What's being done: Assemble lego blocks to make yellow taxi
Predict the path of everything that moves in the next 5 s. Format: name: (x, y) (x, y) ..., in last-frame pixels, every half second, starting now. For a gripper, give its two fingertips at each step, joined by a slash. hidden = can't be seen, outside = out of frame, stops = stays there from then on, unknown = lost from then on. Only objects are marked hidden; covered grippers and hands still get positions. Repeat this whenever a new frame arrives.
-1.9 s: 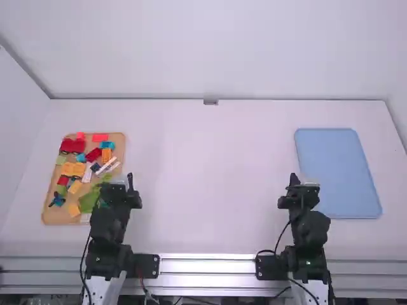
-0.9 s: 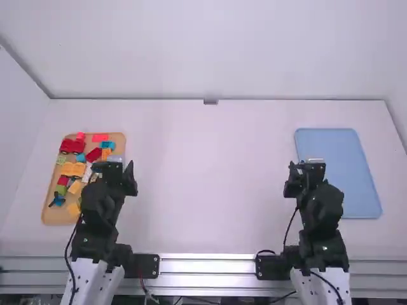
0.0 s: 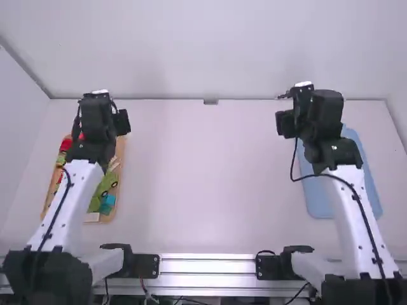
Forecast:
yellow wheeled car base: hidden (73, 170) (73, 170) (73, 170) (74, 170) (74, 169) (87, 161) (107, 148) (167, 132) (193, 159) (209, 177)
robot's left gripper: (94, 118)/(119, 114) (67, 137)/(91, 123) (60, 169)/(76, 149) (68, 173)/(82, 155) (72, 178)/(84, 161) (74, 177)/(83, 162) (76, 175)/(81, 163) (67, 156)/(77, 144) (158, 134)/(170, 141) (200, 162)/(201, 176) (204, 171)/(204, 185)
robot's right gripper: (278, 113)/(305, 106) (262, 97)/(292, 86) (261, 96)/(291, 84) (261, 96)/(291, 84) (261, 94)/(291, 82) (261, 93)/(291, 81) (261, 93)/(291, 81) (261, 95)/(291, 83) (261, 97)/(291, 85) (259, 101)/(288, 89) (259, 101)/(288, 89)

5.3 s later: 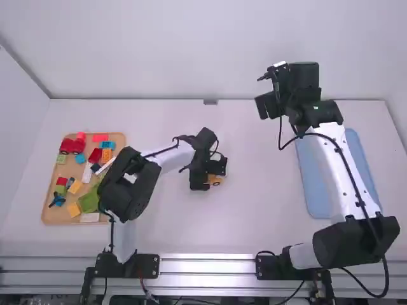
robot's left gripper: (206, 167)/(205, 190) (193, 135)/(204, 156) (108, 128)/(132, 119) (71, 175)/(76, 150) (71, 184)/(61, 165) (83, 189)/(71, 176) (84, 189)/(70, 179) (83, 190)/(69, 178) (84, 191)/(74, 182) (84, 190)/(76, 184) (86, 188)/(78, 180)

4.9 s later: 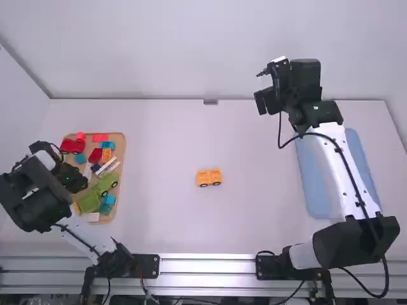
yellow lego block: hidden hidden hidden hidden hidden (85, 112) (144, 113) (195, 114) (204, 114) stops
robot's left gripper: (86, 188)/(77, 180) (85, 189)/(77, 182) (83, 188)/(78, 184) (82, 190)/(77, 186) (79, 186)/(76, 180) (62, 153)/(62, 145) (155, 111)/(161, 114) (200, 115)/(203, 122) (205, 116)/(207, 122) (205, 118)/(207, 124) (203, 110)/(209, 131)
robot's right gripper: (257, 95)/(286, 83) (257, 96)/(286, 84) (257, 96)/(286, 84) (257, 96)/(286, 84) (257, 96)/(286, 84) (250, 93)/(278, 80) (226, 93)/(246, 75) (215, 115)/(216, 95) (208, 123)/(204, 106) (202, 119)/(201, 112) (202, 118)/(201, 111)

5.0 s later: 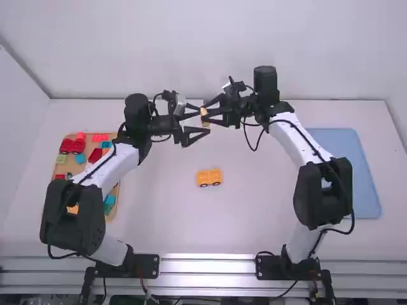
yellow lego block: (205, 117) (219, 104) (237, 147) (244, 167) (241, 166) (240, 170) (241, 172) stops
robot's left gripper: (203, 110)/(209, 131) (197, 110)/(208, 128) (172, 104)/(194, 115) (167, 98)/(190, 108) (167, 99)/(190, 109) (167, 99)/(190, 110) (167, 99)/(190, 110) (167, 100)/(190, 110) (167, 101)/(190, 111) (166, 102)/(189, 112) (166, 112)/(188, 123)
robot's right gripper: (202, 118)/(201, 111) (214, 99)/(219, 96) (233, 144)/(241, 143) (242, 161)/(249, 164) (242, 162)/(246, 168) (242, 168)/(244, 174) (240, 162)/(245, 181) (240, 161)/(248, 183) (243, 140)/(253, 162) (247, 110)/(257, 127) (251, 111)/(265, 104)

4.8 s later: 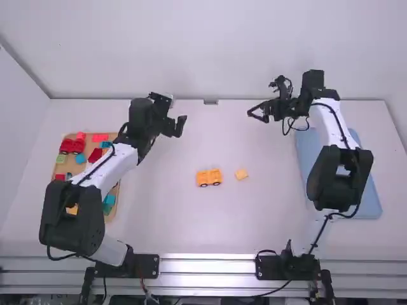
yellow lego block: (242, 175) (242, 175) (242, 175) (242, 175) (242, 175) (242, 175) (240, 173) (240, 167) (238, 153) (223, 155) (221, 153)
robot's left gripper: (162, 108)/(186, 117) (182, 121)/(197, 139) (190, 135)/(198, 158) (195, 147)/(200, 172) (200, 152)/(203, 176) (200, 153)/(203, 177) (200, 155)/(203, 178) (206, 164)/(208, 188) (204, 168)/(207, 190) stops
robot's right gripper: (249, 113)/(261, 108) (251, 138)/(259, 124) (251, 150)/(254, 128) (247, 171)/(245, 148) (244, 186)/(240, 165) (244, 178)/(242, 165) (241, 176)/(239, 171) (241, 170)/(240, 165) (239, 157)/(237, 151) (224, 160)/(222, 154) (222, 157)/(221, 150)

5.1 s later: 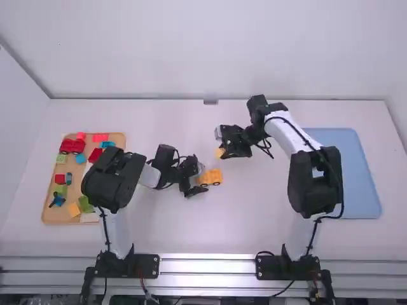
yellow lego block: (221, 153) (221, 152) (219, 166) (218, 170) (217, 173) (216, 175) (214, 179) stops
robot's left gripper: (205, 167)/(208, 190) (205, 166)/(208, 188) (205, 166)/(208, 189) (205, 166)/(208, 189) (206, 168)/(209, 186) (207, 171)/(209, 187) (207, 174)/(209, 187) stops
robot's right gripper: (222, 156)/(220, 150) (222, 155)/(222, 148) (218, 169)/(219, 163) (218, 174)/(218, 167) (216, 178)/(216, 172) (217, 178)/(216, 171) (214, 182)/(214, 176) (216, 180)/(216, 174) (216, 182)/(216, 175) (216, 184)/(215, 172) (219, 172)/(219, 172)

